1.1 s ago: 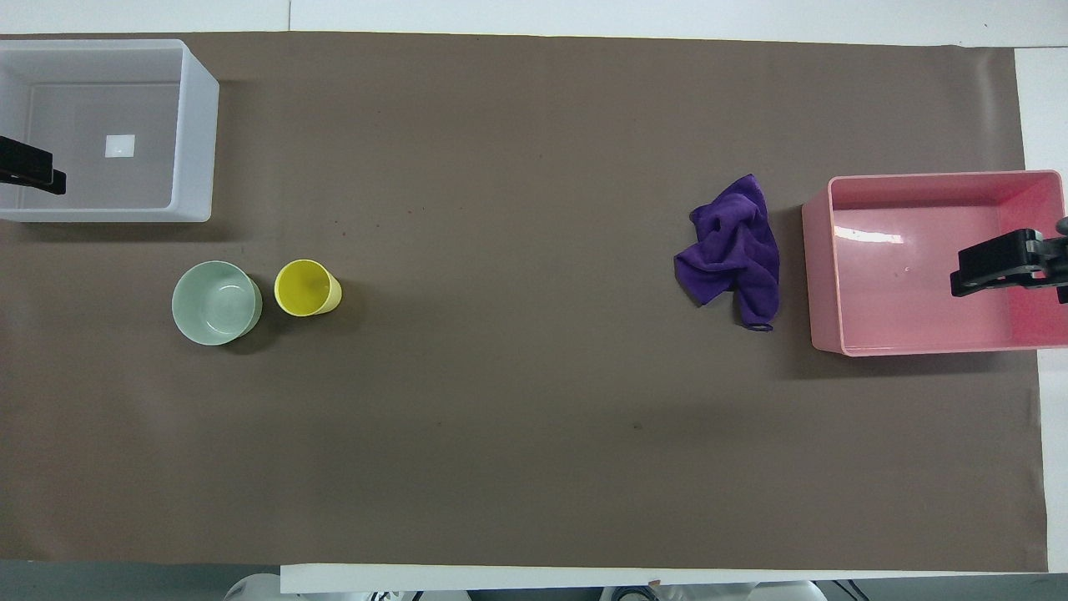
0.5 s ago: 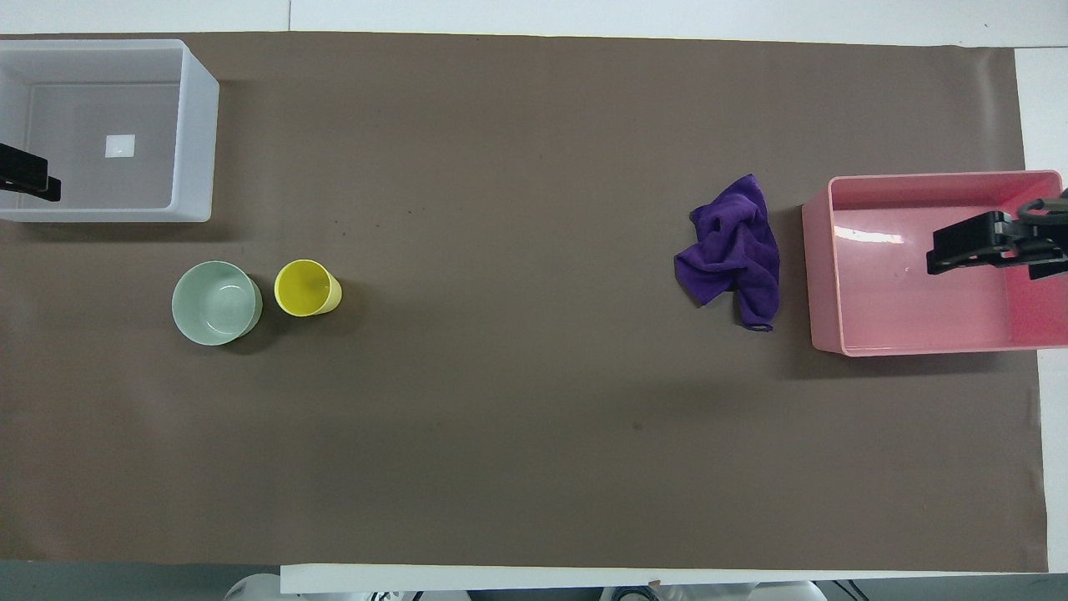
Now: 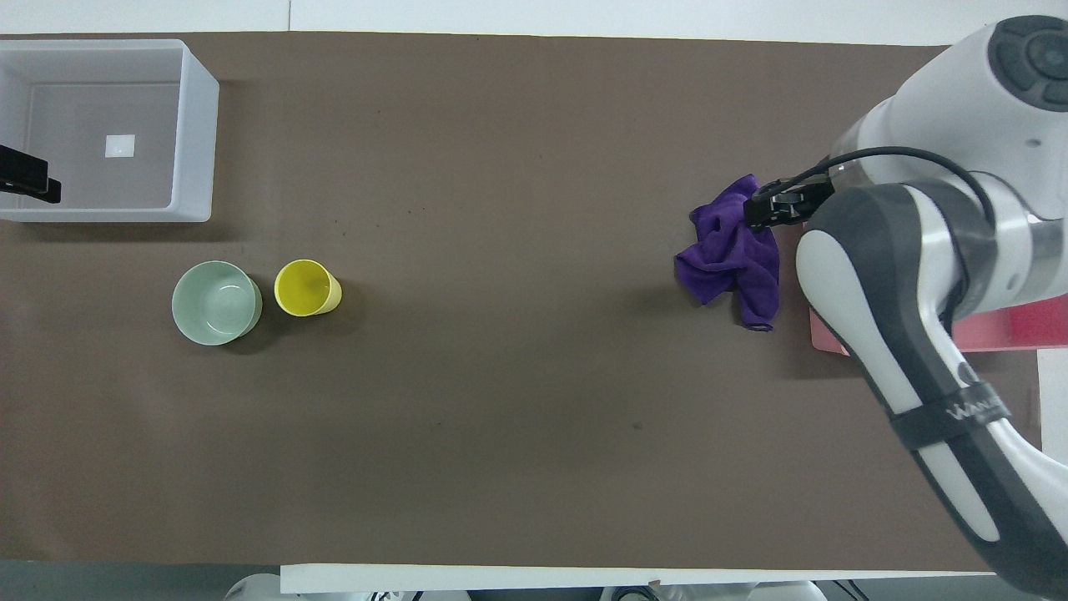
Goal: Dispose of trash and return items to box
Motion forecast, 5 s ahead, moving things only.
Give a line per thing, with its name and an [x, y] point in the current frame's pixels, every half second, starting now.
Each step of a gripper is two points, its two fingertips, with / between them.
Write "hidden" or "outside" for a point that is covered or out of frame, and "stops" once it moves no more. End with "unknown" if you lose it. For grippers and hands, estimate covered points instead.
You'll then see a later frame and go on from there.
purple cloth: [731, 252] [731, 252] [731, 252] [726, 244] [807, 223] [952, 251] [938, 272] [897, 282] stops
pale green bowl: [217, 302] [217, 302] [217, 302] [217, 302] [217, 302] [222, 301] [168, 238] [78, 130] [120, 119] [131, 134] [132, 135]
robot's left gripper: [49, 192]/outside [49, 195]/outside [104, 244]/[23, 246] [186, 289]/[120, 296] [215, 306]/[167, 314] [199, 304]/[192, 305] [128, 287]/[126, 288] [41, 151]/[39, 153] [94, 136]/[92, 137] [94, 121]/[49, 139] [221, 247]/[153, 261]
robot's right gripper: [833, 221]/[760, 225] [758, 247]/[698, 254] [732, 265]/[703, 269] [717, 251]/[711, 252] [806, 231]/[799, 232] [971, 259]/[963, 259] [944, 285]/[937, 285] [957, 283]/[913, 283] [977, 269]/[902, 268] [1011, 279]/[925, 281] outside/[979, 315]

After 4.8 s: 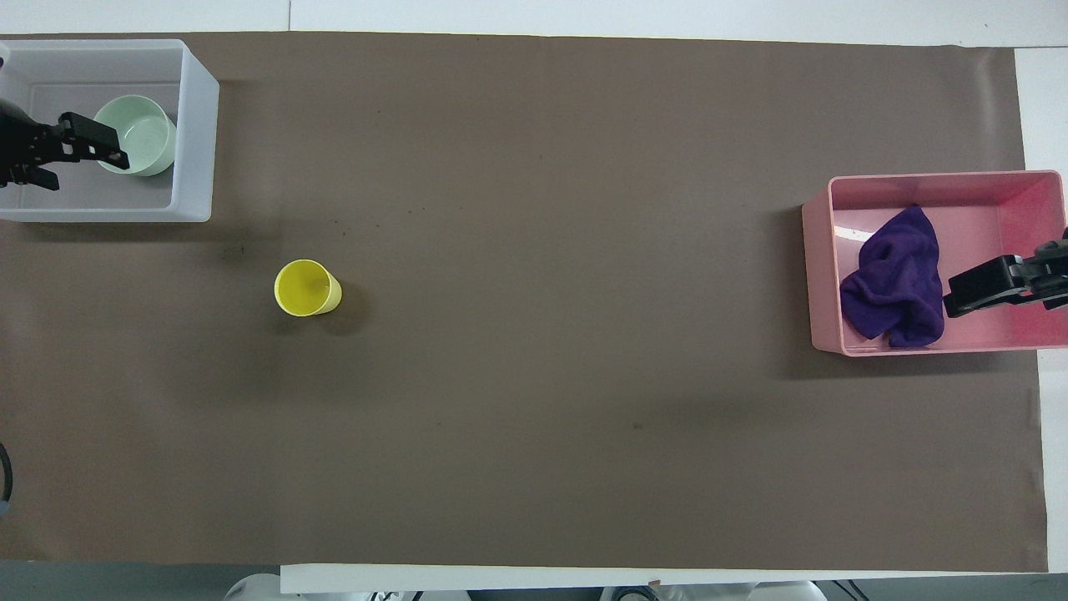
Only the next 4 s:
yellow cup: [307, 287] [307, 287] [307, 287] [293, 275] [192, 213] [93, 148] [90, 127] [104, 123] [109, 125]
robot's left gripper: [122, 163]/[56, 182] [274, 281]/[211, 294] [293, 297]/[246, 310] [274, 290]/[271, 291] [174, 225]/[171, 227] [41, 166]/[38, 169] [62, 140]/[60, 142] [80, 122]/[59, 146] [57, 133]/outside
robot's right gripper: [1043, 299]/[952, 306] outside/[981, 312] [1062, 298]/[970, 310] [1059, 299]/[967, 312] [1065, 290]/[972, 302] [1066, 280]/[973, 292] [1065, 280]/[973, 292] [1065, 279]/[972, 291] [1061, 272]/[969, 284]

